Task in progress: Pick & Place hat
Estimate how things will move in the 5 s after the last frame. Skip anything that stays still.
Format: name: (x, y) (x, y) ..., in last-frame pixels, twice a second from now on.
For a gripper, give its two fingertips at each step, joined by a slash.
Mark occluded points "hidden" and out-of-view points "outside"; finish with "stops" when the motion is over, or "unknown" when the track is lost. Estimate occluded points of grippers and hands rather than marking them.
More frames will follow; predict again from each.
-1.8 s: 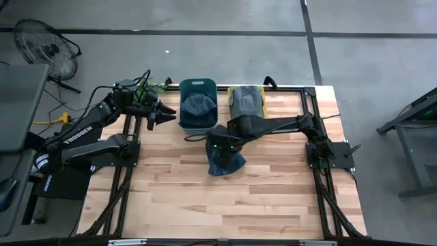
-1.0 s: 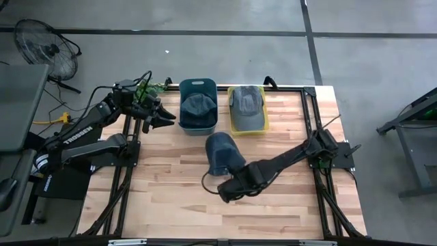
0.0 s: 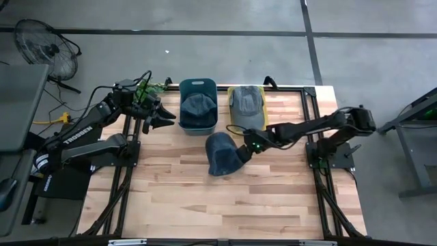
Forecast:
blue denim cap: (224, 154) (224, 154) (224, 154) (223, 155) (221, 156) (221, 156) (220, 156) (219, 157) (218, 158) (221, 152) (228, 140)
robot's left gripper: (175, 118)/(174, 123) (175, 117)/(174, 122) (175, 117)/(174, 122) (175, 117)/(174, 122) (175, 117)/(174, 122) (175, 116)/(174, 121) (176, 114)/(175, 119) (176, 113)/(175, 118) (176, 113)/(175, 118) (176, 113)/(176, 117) (176, 110)/(176, 114)
robot's right gripper: (239, 153)/(246, 148) (235, 159)/(241, 154) (233, 160)/(239, 155) (232, 161)/(238, 156) (232, 162)/(238, 157) (232, 161)/(237, 157) (234, 160)/(235, 159) (234, 161)/(235, 161) (233, 162)/(233, 162) (236, 158)/(236, 158) (245, 148)/(245, 148)

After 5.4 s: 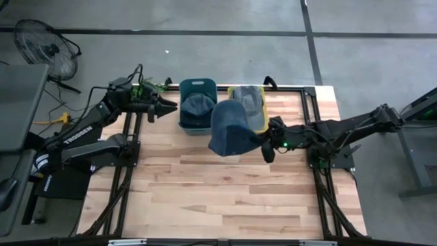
blue denim cap: (234, 129) (237, 116) (237, 101) (239, 103) (240, 98) (236, 92) (229, 90) (223, 85) (221, 86) (218, 86) (215, 89)
robot's left gripper: (177, 105)/(177, 108) (185, 107)/(185, 110) (190, 100)/(189, 104) (200, 101)/(199, 100) (200, 91)/(199, 100) (203, 93)/(203, 102) (203, 96)/(203, 101) (209, 95)/(206, 97) (211, 96)/(208, 98) stops
robot's right gripper: (250, 139)/(250, 138) (254, 127)/(254, 127) (254, 112)/(255, 112) (257, 111)/(257, 111) (257, 109)/(257, 109) (252, 104)/(252, 104) (242, 102)/(242, 102) (239, 97)/(240, 97) (241, 88)/(242, 88) (232, 96)/(232, 96) (227, 105)/(227, 105)

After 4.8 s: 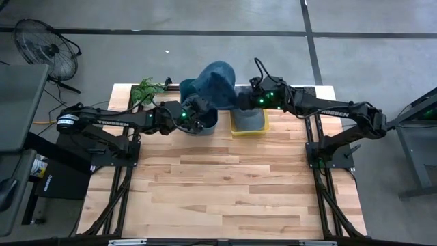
blue denim cap: (216, 86) (212, 94) (212, 94) (209, 97) (207, 99) stops
robot's left gripper: (212, 96)/(209, 99) (210, 95)/(208, 97) (208, 94)/(208, 94) (207, 87)/(207, 87) (205, 86)/(205, 86) (204, 85)/(204, 85) (204, 85)/(204, 85) (204, 85)/(204, 85) (205, 85)/(205, 85) (205, 86)/(205, 86) (208, 87)/(208, 89)
robot's right gripper: (229, 100)/(229, 100) (226, 108)/(227, 108) (226, 108)/(226, 108) (227, 106)/(229, 104) (241, 95)/(244, 90) (230, 109)/(234, 98) (220, 115)/(223, 104) (210, 108)/(213, 98) (209, 98)/(213, 89) (212, 96)/(212, 95) (213, 94)/(213, 94)

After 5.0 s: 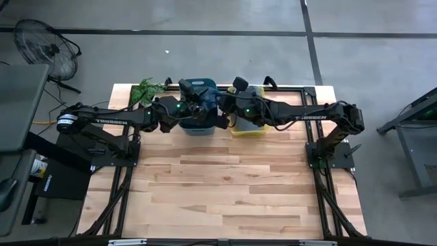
blue denim cap: (205, 100) (204, 98) (203, 96) (201, 94) (196, 94) (195, 98) (197, 95) (198, 96) (198, 100) (198, 104) (198, 108)
robot's left gripper: (208, 87)/(208, 89) (204, 85)/(206, 93) (177, 84)/(181, 94) (173, 88)/(176, 98) (169, 84)/(173, 92) (162, 77)/(167, 85) (165, 79)/(169, 87) (165, 80)/(169, 88) (165, 81)/(169, 89) (167, 85)/(170, 92) (168, 89)/(170, 96)
robot's right gripper: (213, 94)/(213, 94) (224, 83)/(224, 83) (220, 79)/(220, 79) (209, 75)/(209, 75) (199, 76)/(199, 76) (199, 84)/(199, 84) (202, 78)/(202, 78) (204, 73)/(204, 73) (201, 90)/(201, 90) (201, 107)/(201, 107) (201, 106)/(202, 102)

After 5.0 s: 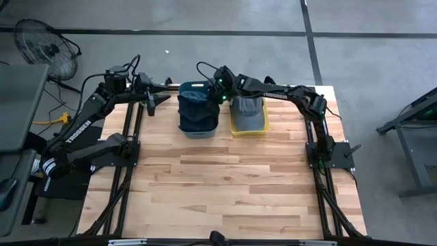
robot's left gripper: (168, 89)/(170, 96) (168, 90)/(170, 97) (168, 90)/(170, 97) (169, 93)/(171, 100) (170, 97)/(171, 104) (170, 97)/(171, 103) (180, 95)/(182, 101) (195, 94)/(198, 100) (198, 99)/(199, 103) (194, 101)/(194, 101) (197, 116)/(197, 116)
robot's right gripper: (201, 106)/(202, 102) (201, 103)/(203, 98) (200, 94)/(200, 94) (200, 101)/(200, 101) (201, 116)/(201, 116) (199, 114)/(199, 114) (210, 103)/(210, 103) (244, 111)/(244, 111) (256, 137)/(256, 137) (256, 147)/(256, 147) (255, 146)/(255, 146)

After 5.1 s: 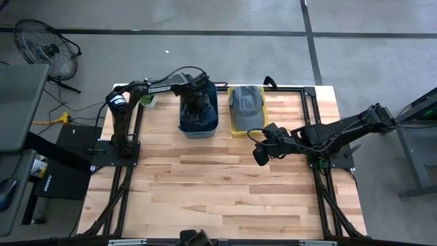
robot's left gripper: (197, 117)/(197, 117) (198, 121)/(198, 121) (195, 114)/(195, 114) (201, 113)/(201, 113) (211, 113)/(211, 113) (203, 135)/(203, 135) (185, 127)/(185, 127) (173, 121)/(173, 121) (167, 119)/(167, 119) stops
robot's right gripper: (255, 146)/(255, 146) (255, 146)/(255, 146) (254, 146)/(255, 146) (254, 148)/(254, 148) (259, 149)/(259, 149) (262, 149)/(262, 149) (264, 140)/(264, 140) (272, 133)/(272, 133) (280, 129)/(280, 129) (275, 134)/(275, 134) (274, 135)/(274, 135)

